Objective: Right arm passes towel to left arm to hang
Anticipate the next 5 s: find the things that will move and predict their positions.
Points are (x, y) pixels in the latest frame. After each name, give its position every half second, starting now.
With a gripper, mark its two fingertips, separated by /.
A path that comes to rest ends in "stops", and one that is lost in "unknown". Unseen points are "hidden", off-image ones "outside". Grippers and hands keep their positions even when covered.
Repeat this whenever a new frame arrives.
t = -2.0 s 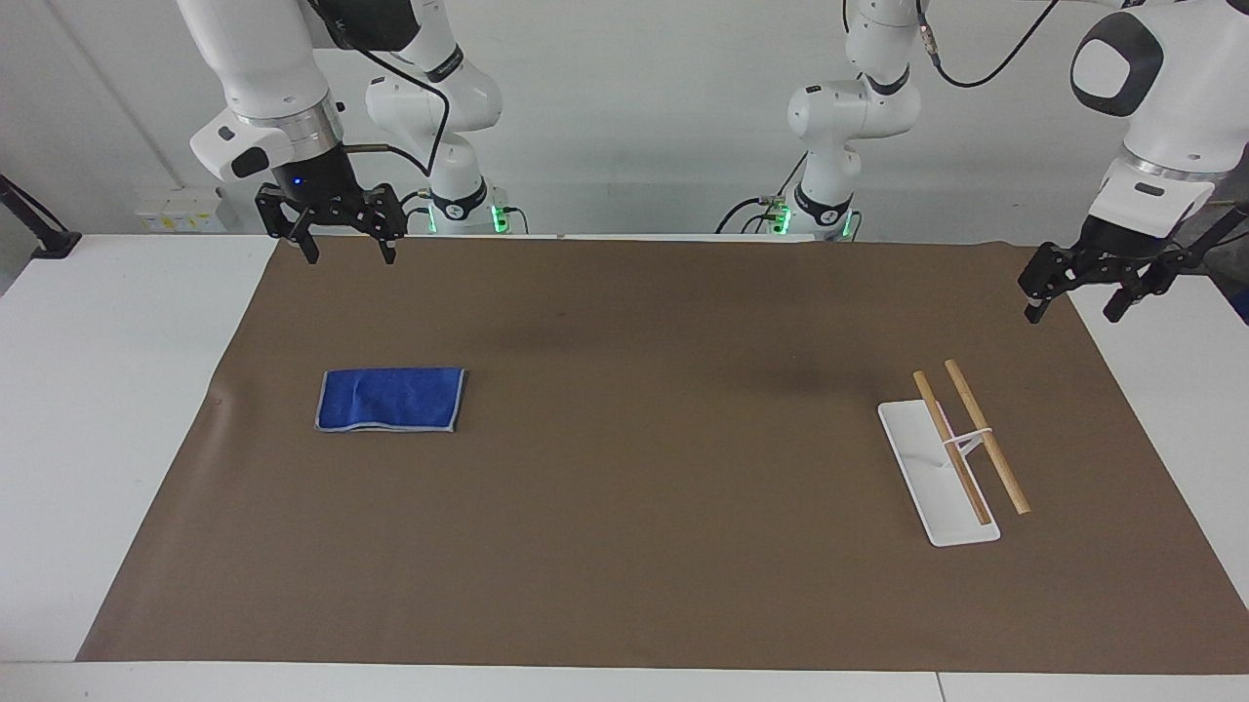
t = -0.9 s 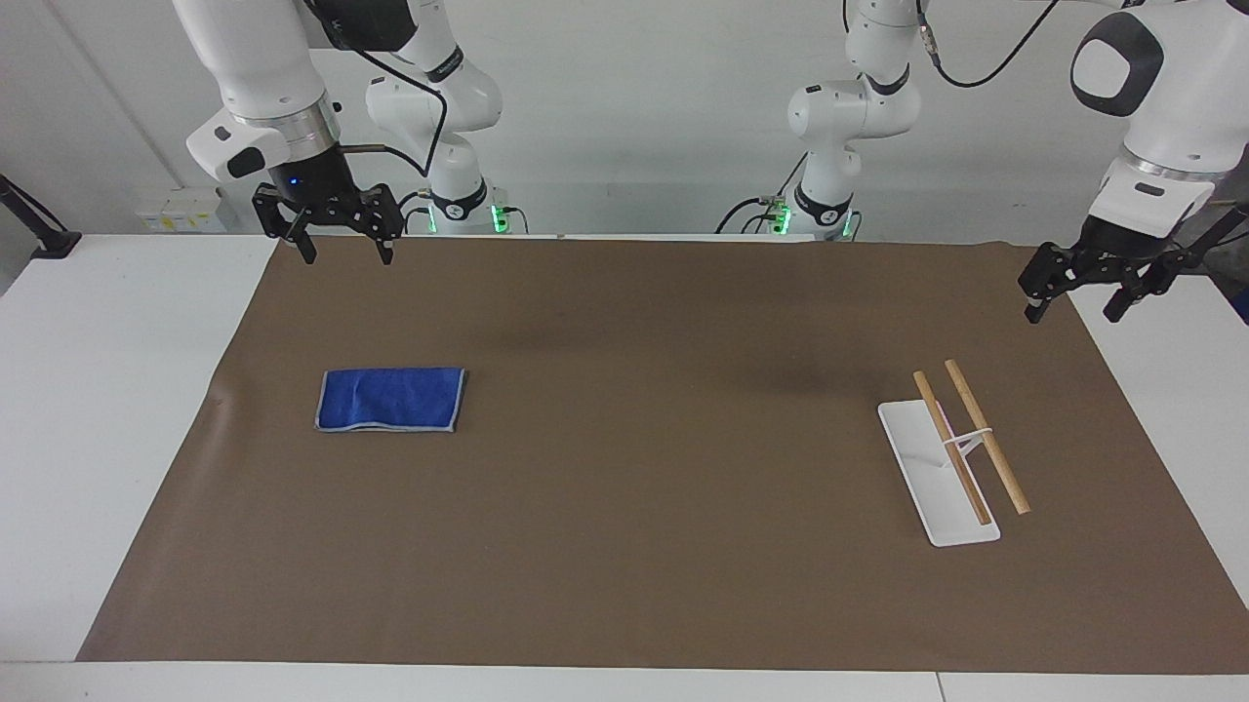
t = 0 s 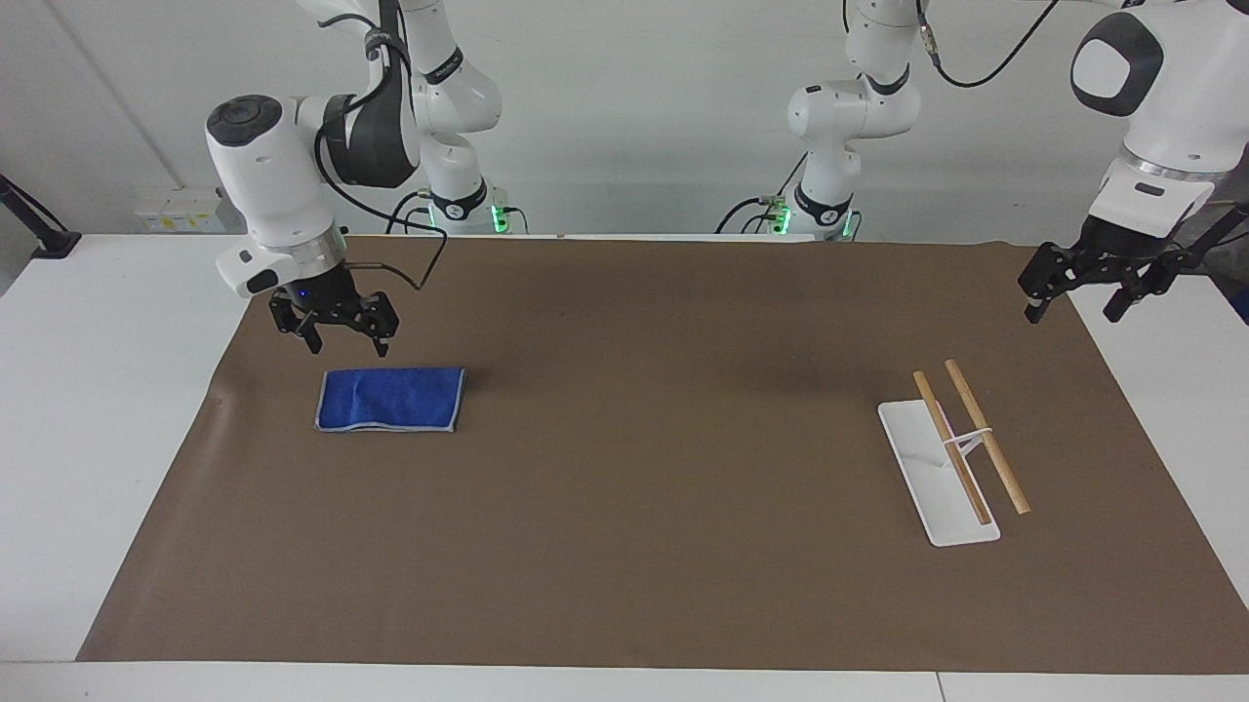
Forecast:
blue towel: (390, 400) (390, 400) (390, 400) (390, 400) (389, 401) (391, 403) (397, 388) (472, 362) (576, 346) (662, 351) (681, 355)
robot's right gripper: (319, 349)/(381, 352) (343, 375)/(399, 378) (352, 394)/(404, 397) (367, 398)/(417, 401) (373, 401)/(416, 404) (390, 405)/(397, 406) (384, 378)/(393, 378) (466, 347)/(474, 346) (563, 333)/(571, 332) (654, 342)/(661, 341) (672, 348)/(679, 347)

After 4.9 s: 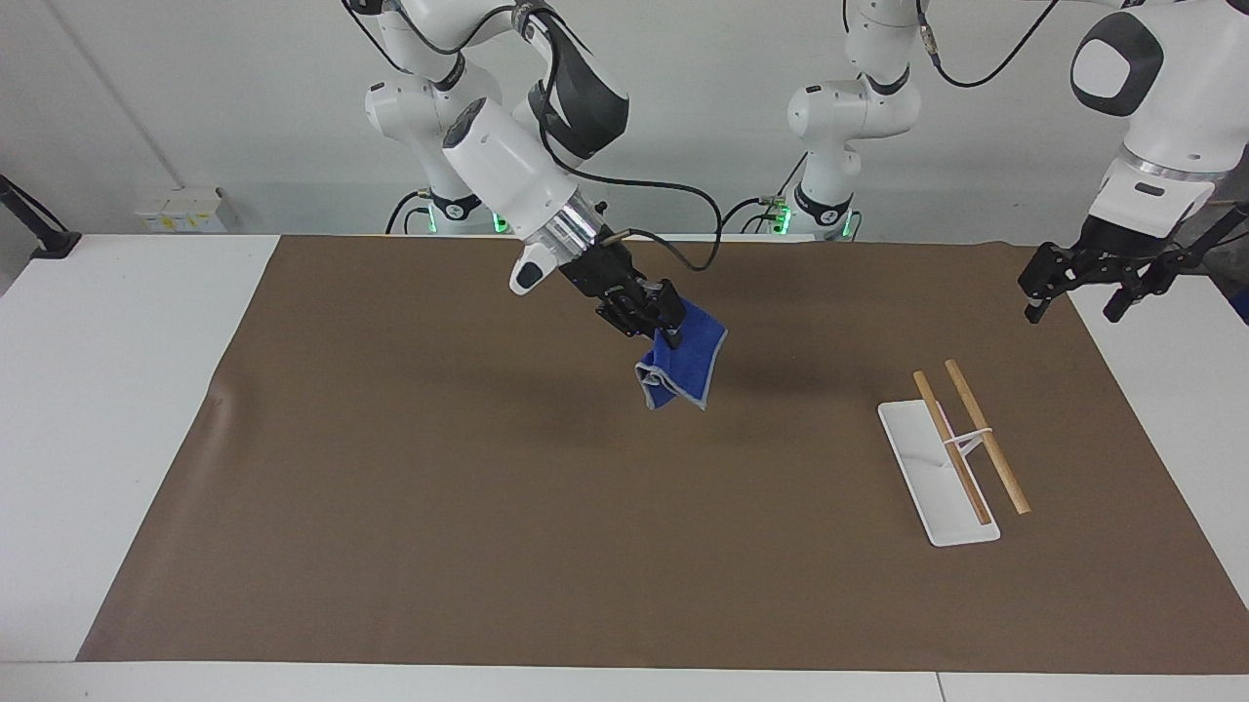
robot's left gripper: (1036, 318)/(1109, 316) (1036, 318)/(1109, 316) (1007, 320)/(1072, 313) (874, 343)/(912, 327) (772, 346)/(789, 325) (724, 360)/(728, 341) (730, 373)/(728, 355) (722, 374)/(722, 367) (718, 369)/(718, 369) (721, 375)/(724, 358) (723, 351)/(718, 325)

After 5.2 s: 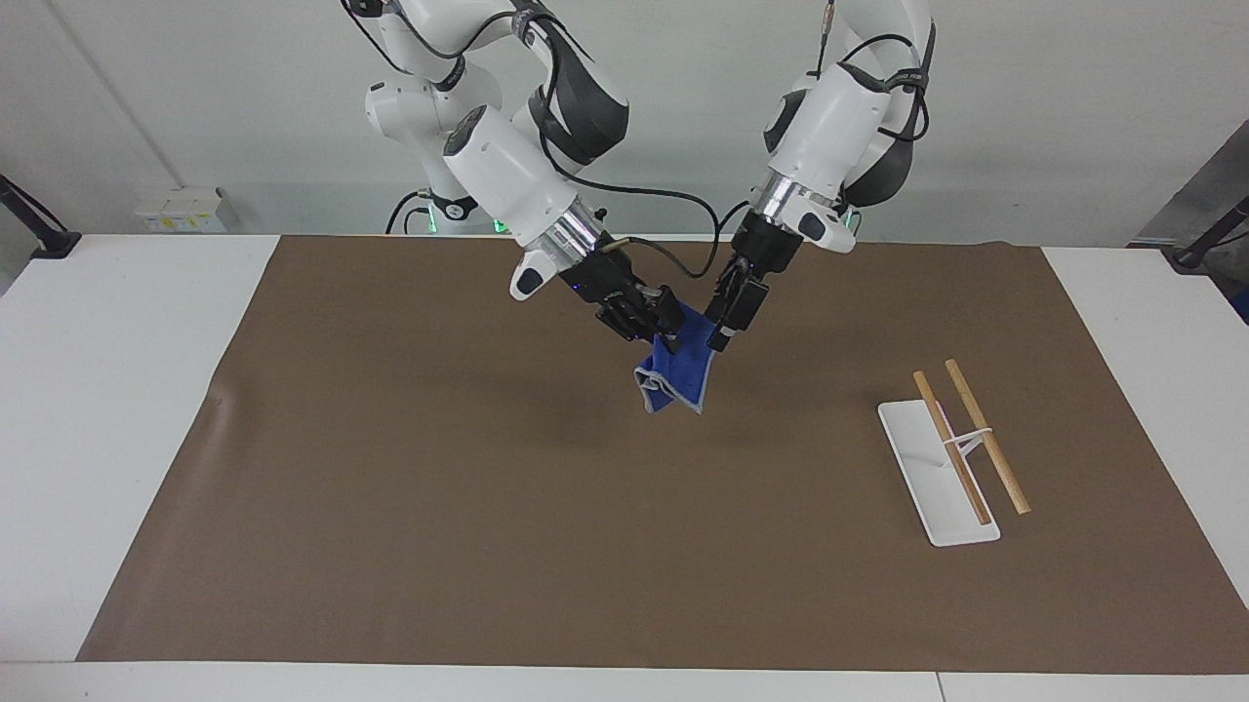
blue towel: (677, 357) (678, 357) (681, 358) (718, 376) (830, 408) (953, 431) (1004, 442) (985, 452) (971, 459) stops
robot's left gripper: (716, 347)/(710, 321) (711, 349)/(706, 331) (706, 352)/(706, 351) (741, 367)/(741, 367) (866, 407)/(866, 406) (1014, 416)/(1014, 415) (1097, 410)/(1096, 410) (1058, 421)/(1057, 420) (1053, 424)/(1046, 414) (1103, 417)/(1078, 390) (1131, 332)/(1127, 302)
robot's right gripper: (672, 352)/(678, 351) (672, 352)/(678, 351) (672, 352)/(678, 351) (672, 352)/(682, 351) (590, 362)/(632, 361) (474, 343)/(530, 350) (416, 325)/(479, 333) (385, 304)/(449, 311) (367, 274)/(432, 280) (353, 275)/(421, 281) (339, 281)/(407, 287)

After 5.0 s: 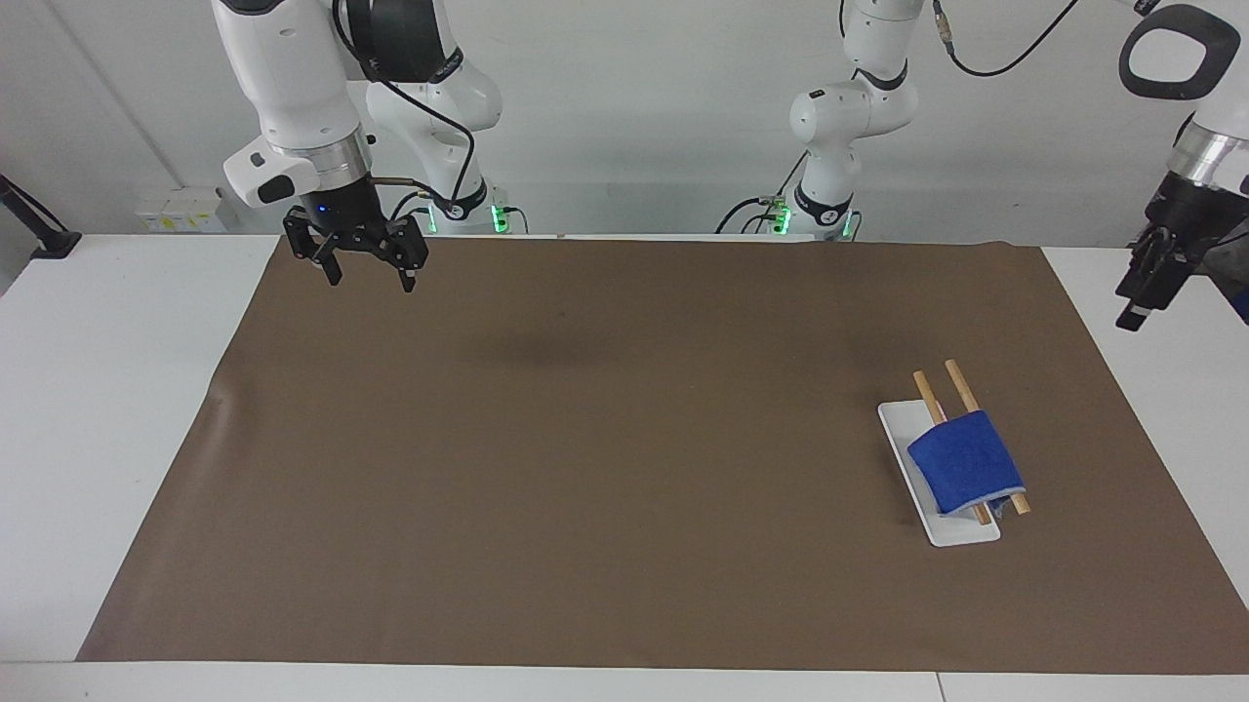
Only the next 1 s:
robot's left gripper: (1131, 330)/(1127, 300) (1015, 274)/(1059, 258) (956, 246)/(1017, 237)

